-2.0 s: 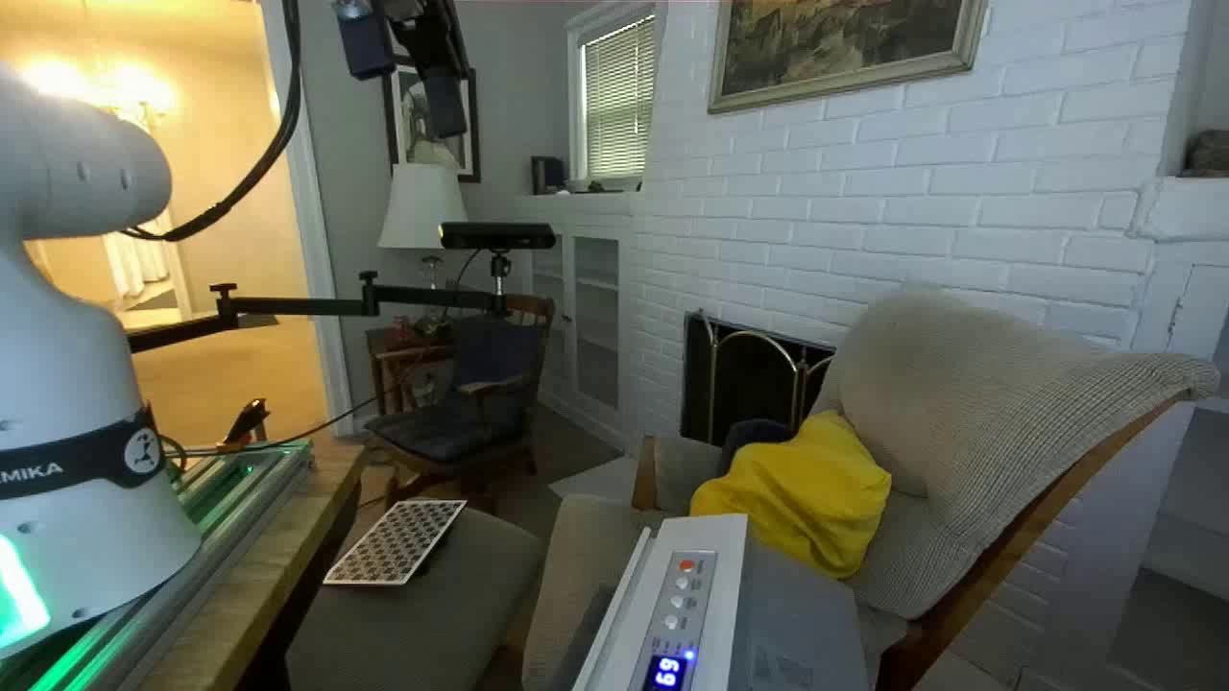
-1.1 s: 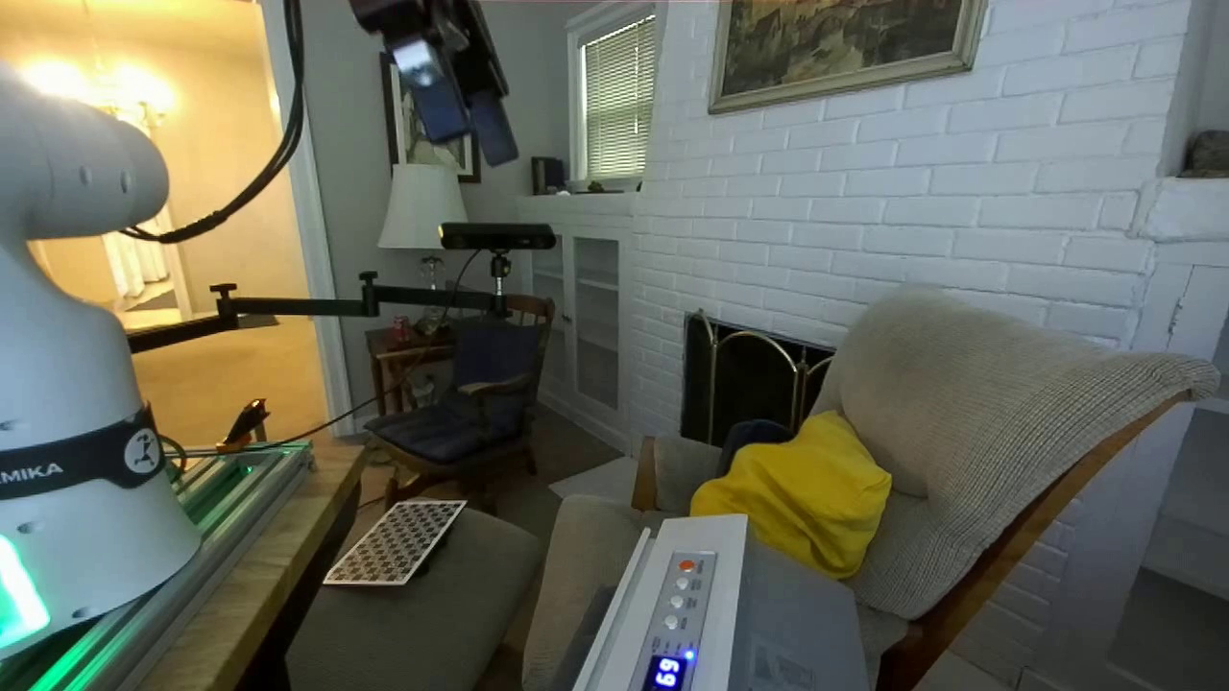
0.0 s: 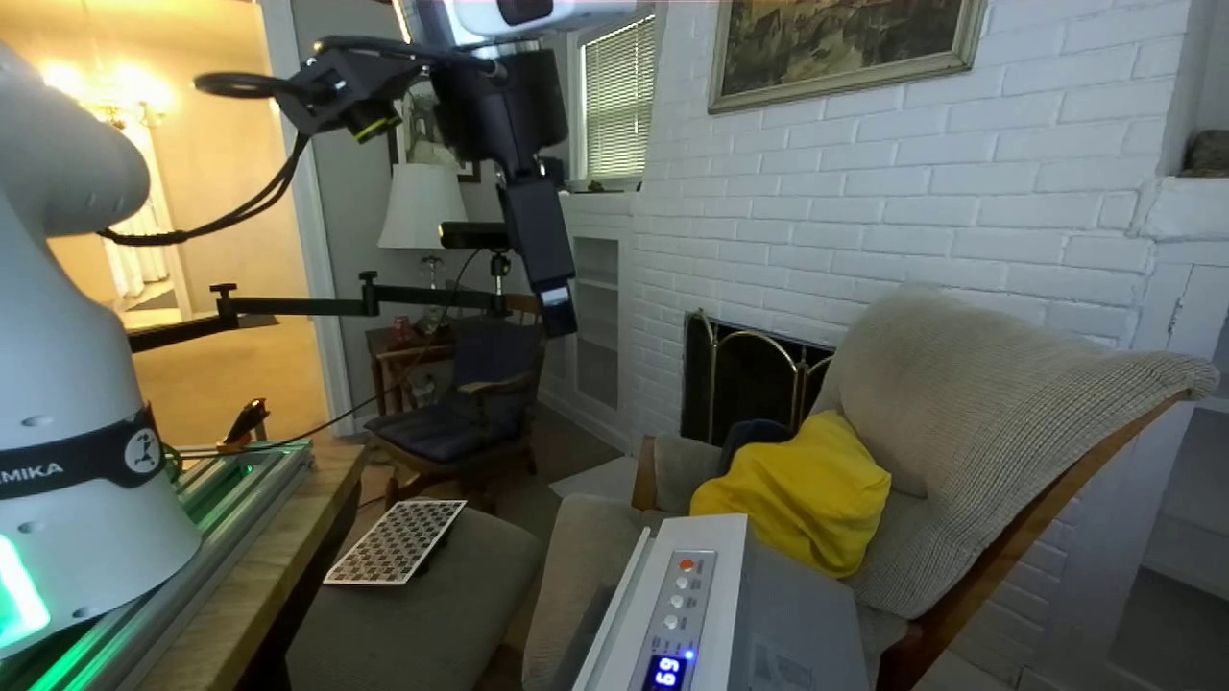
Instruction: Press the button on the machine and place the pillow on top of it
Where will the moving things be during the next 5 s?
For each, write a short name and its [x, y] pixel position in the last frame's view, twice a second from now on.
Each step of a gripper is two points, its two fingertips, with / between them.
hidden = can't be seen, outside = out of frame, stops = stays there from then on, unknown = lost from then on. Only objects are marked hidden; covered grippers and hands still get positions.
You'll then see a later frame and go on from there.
gripper: [563, 333]/[547, 293] [579, 440]/[580, 378] [617, 530]/[616, 485] [682, 531]/[682, 528] [686, 534]/[686, 534] [676, 520]/[676, 519] [663, 544]/[663, 543] [657, 567]/[657, 567] [662, 580]/[662, 579] stops

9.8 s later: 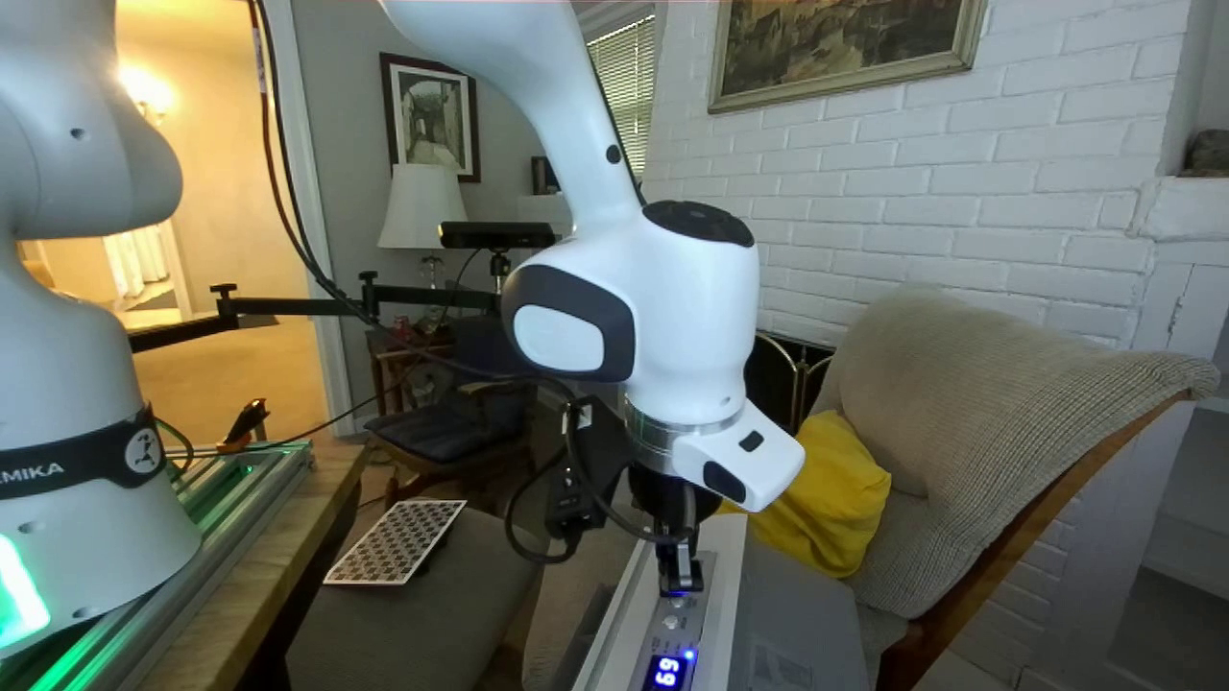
gripper: [669, 592]/[669, 591] [669, 593]/[669, 592] [669, 592]/[669, 591] [669, 592]/[669, 591] [670, 592]/[670, 591] [677, 589]/[677, 589] [672, 594]/[672, 593] [663, 592]/[663, 591] [665, 592]/[665, 592] [679, 545]/[679, 544] [644, 491]/[645, 486]

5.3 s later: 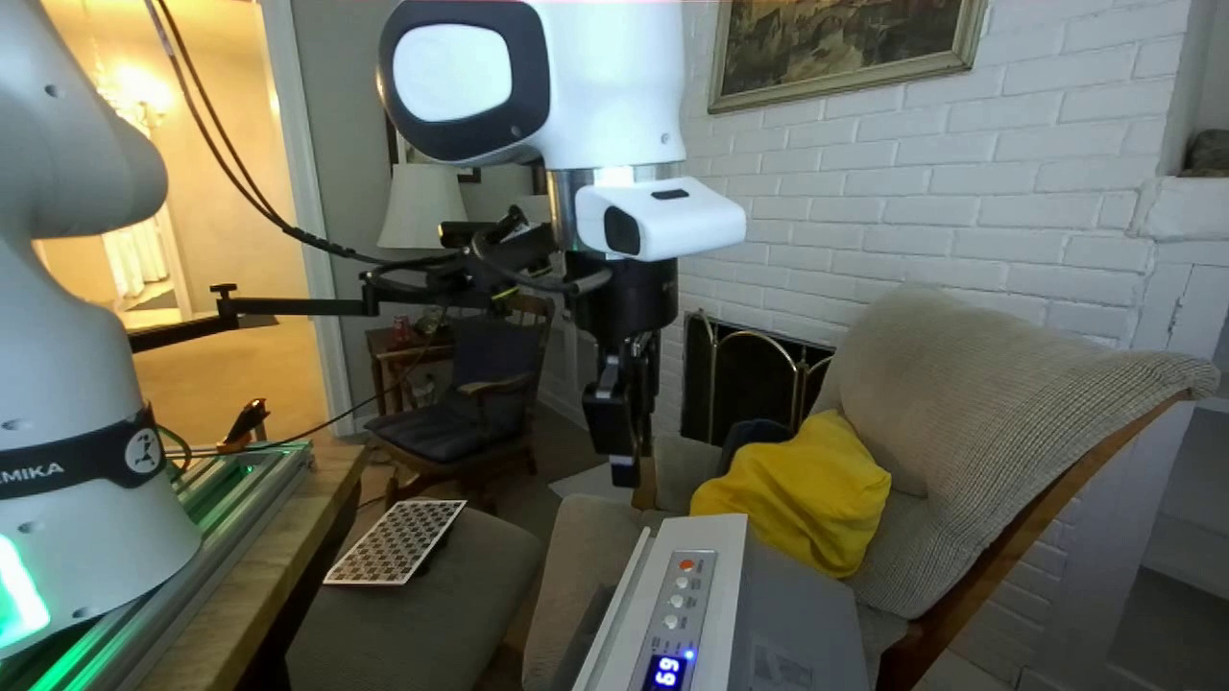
gripper: [629, 485]/[639, 457] [617, 479]/[643, 423] [694, 441]/[689, 390] [753, 423]/[721, 384] [760, 429]/[726, 390] [833, 427]/[787, 386] [860, 476]/[812, 427] [866, 487]/[818, 437] [872, 494]/[821, 446] [877, 499]/[825, 453] [880, 505]/[830, 460]

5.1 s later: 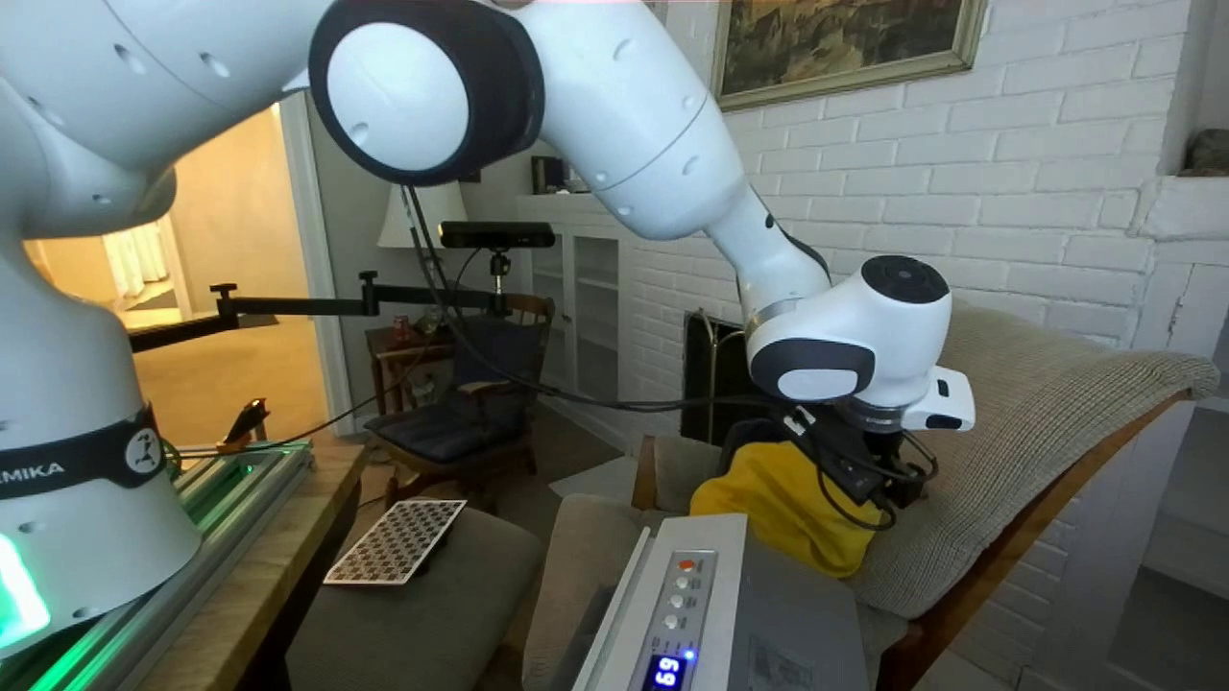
yellow pillow: [793, 503] [793, 503] [794, 489] [795, 475] [800, 444] [799, 390] [812, 334] [802, 237] [774, 261] [788, 274] [809, 285]
gripper: [879, 505]/[832, 462] [867, 496]/[846, 477] [856, 448]/[852, 445] [840, 361]/[837, 359] [821, 295]/[817, 294] [821, 201]/[816, 202] [842, 95]/[837, 97] outside outside outside outside

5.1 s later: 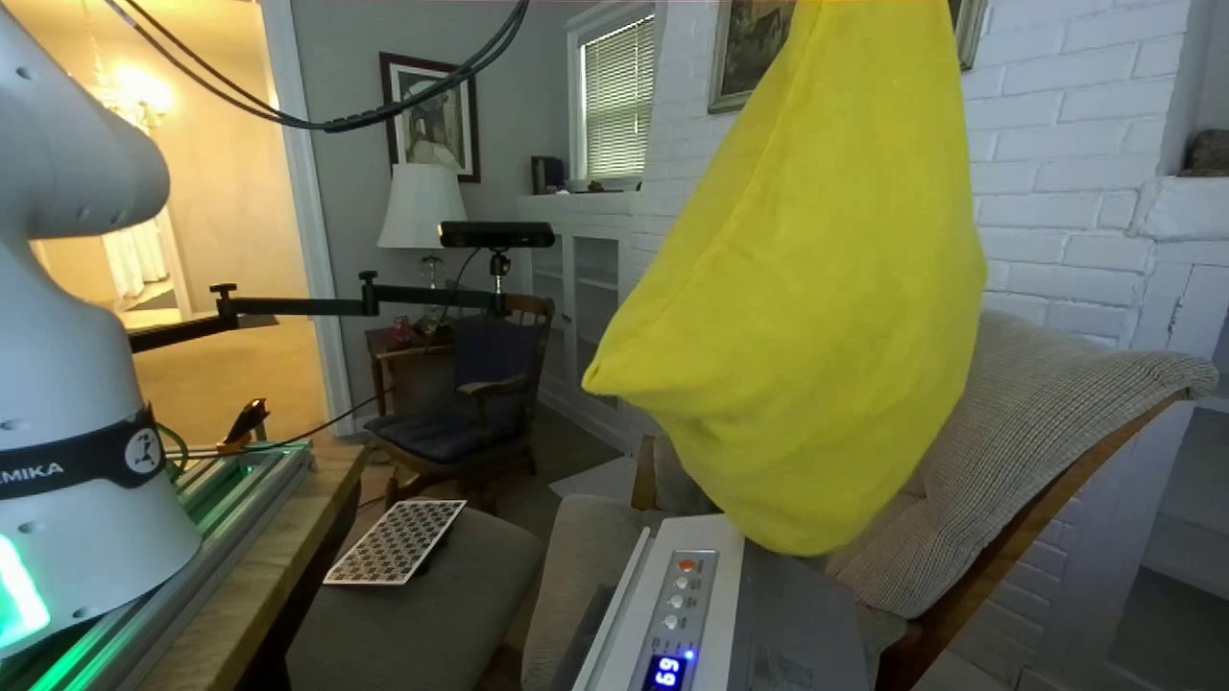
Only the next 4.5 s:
yellow pillow: [814, 288] [755, 258] [695, 228] [649, 270] [628, 307] [625, 351] [645, 412] [677, 483] [714, 540] [767, 577]
gripper: outside outside outside outside outside outside/[658, 4] [703, 40]/[703, 44] [747, 167]/[747, 169] [800, 276]/[799, 275] [942, 306]/[937, 305]

